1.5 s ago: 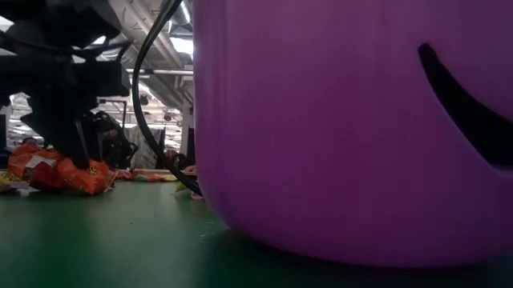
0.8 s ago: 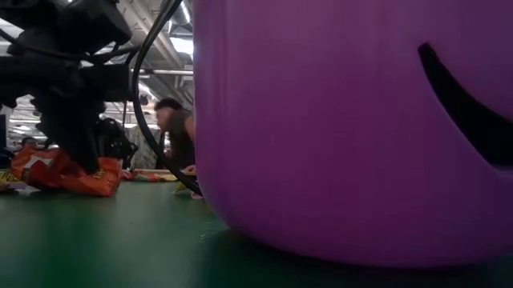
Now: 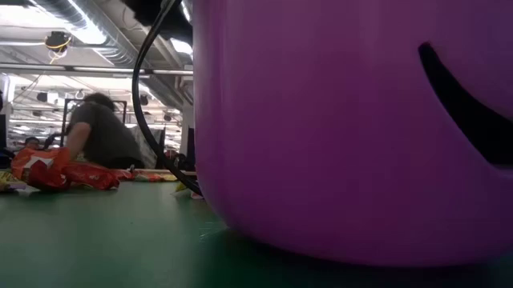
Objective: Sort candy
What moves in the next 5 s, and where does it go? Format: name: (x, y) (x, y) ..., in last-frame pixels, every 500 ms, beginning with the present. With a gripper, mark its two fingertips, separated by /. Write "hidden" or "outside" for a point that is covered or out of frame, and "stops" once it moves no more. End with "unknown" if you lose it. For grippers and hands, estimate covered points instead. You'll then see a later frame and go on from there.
robot's left gripper: (203, 40)/(203, 40) (226, 13)/(226, 13) (243, 13)/(243, 13) (251, 7)/(251, 7) (248, 28)/(248, 28) (248, 33)/(248, 33) (250, 27)/(250, 27) (254, 14)/(254, 14) stops
robot's right gripper: (372, 65)/(375, 88) (329, 15)/(339, 44) outside/(318, 27) (288, 10)/(301, 40) (267, 0)/(276, 37) (267, 4)/(276, 40) (268, 14)/(280, 47) (265, 17)/(277, 51) (258, 19)/(267, 47) (258, 16)/(263, 35) (259, 20)/(261, 27)

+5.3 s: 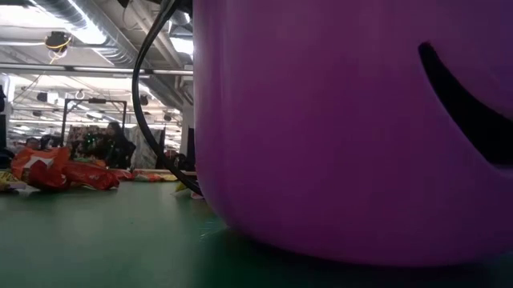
robot's left gripper: (254, 12)/(254, 11) (246, 2)/outside outside (192, 9)/outside (183, 25)/(181, 16) (184, 24)/(181, 14) (186, 14)/(185, 5) (187, 15)/(186, 7) (187, 16)/(185, 8) (186, 20)/(183, 11) (176, 38)/(171, 28)
robot's right gripper: (259, 22)/(260, 24) (260, 21)/(260, 23) (269, 16)/(270, 19) (342, 40)/(343, 41) (399, 97)/(400, 97) (407, 104)/(417, 107) (399, 72)/(414, 79) (391, 51)/(404, 61) (381, 16)/(389, 32) (377, 12)/(383, 29) outside/(382, 12)

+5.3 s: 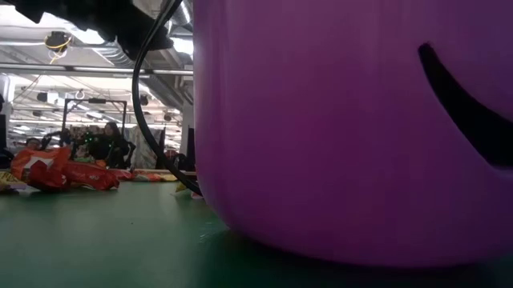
orange candy packet with white patch: (39, 166) (39, 166) (39, 166) (39, 166) (32, 168) (21, 171) (17, 172) (14, 173) (14, 173) (20, 175) hidden
robot's left gripper: (171, 44)/(164, 33) (169, 47)/(163, 37) (162, 60)/(156, 50) (128, 118)/(123, 111) (85, 157)/(78, 153) (68, 123)/(57, 116) (18, 147)/outside (17, 156)/outside (18, 155)/outside (20, 167)/outside (54, 107)/(54, 107)
robot's right gripper: (375, 4)/(380, 24) outside/(372, 13) outside/(371, 13) (373, 4)/(376, 26) (373, 10)/(375, 32) (373, 11)/(375, 32) (372, 11)/(374, 32) (371, 8)/(373, 29) stops

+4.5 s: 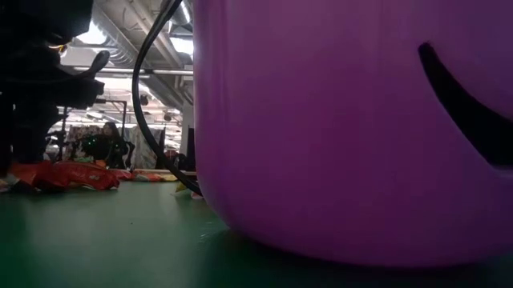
robot's left gripper: (20, 167)/outside (54, 107)/(54, 107) outside outside outside outside outside outside outside (199, 5)/outside (198, 3)/outside
robot's right gripper: (370, 6)/(372, 28) (370, 6)/(372, 28) outside/(359, 5) outside outside outside outside outside/(289, 2) (344, 43)/(346, 45) (399, 80)/(402, 81) (399, 85)/(413, 90)

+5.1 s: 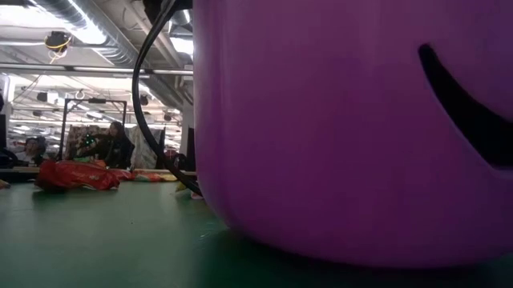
robot's left gripper: (198, 1)/outside outside outside outside outside outside outside (197, 11)/outside (109, 64)/(92, 45) outside outside
robot's right gripper: (398, 84)/(414, 90) (386, 37)/(398, 52) (385, 20)/(394, 38) outside/(381, 21) (364, 3)/(368, 24) (361, 7)/(365, 28) (357, 3)/(362, 26) outside/(376, 21) (377, 3)/(376, 22) outside/(375, 19) outside/(373, 17)

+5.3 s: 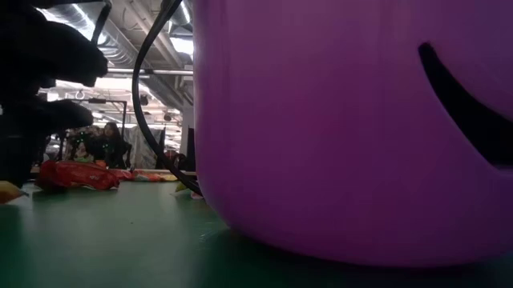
yellow candy packet: (7, 192) (24, 143) hidden hidden hidden hidden hidden hidden hidden hidden hidden
robot's left gripper: (4, 193)/outside (29, 171)/(28, 171) outside outside outside outside outside outside (212, 5)/outside (211, 10)/outside (187, 41)/(181, 28)
robot's right gripper: (373, 1)/(372, 21) (372, 3)/(371, 23) (371, 3)/(370, 23) (369, 4)/(369, 23) (369, 3)/(369, 23) (361, 8)/(363, 27) (358, 17)/(362, 40) outside/(367, 19) (393, 33)/(393, 55) (412, 41)/(412, 63) (424, 50)/(424, 73)

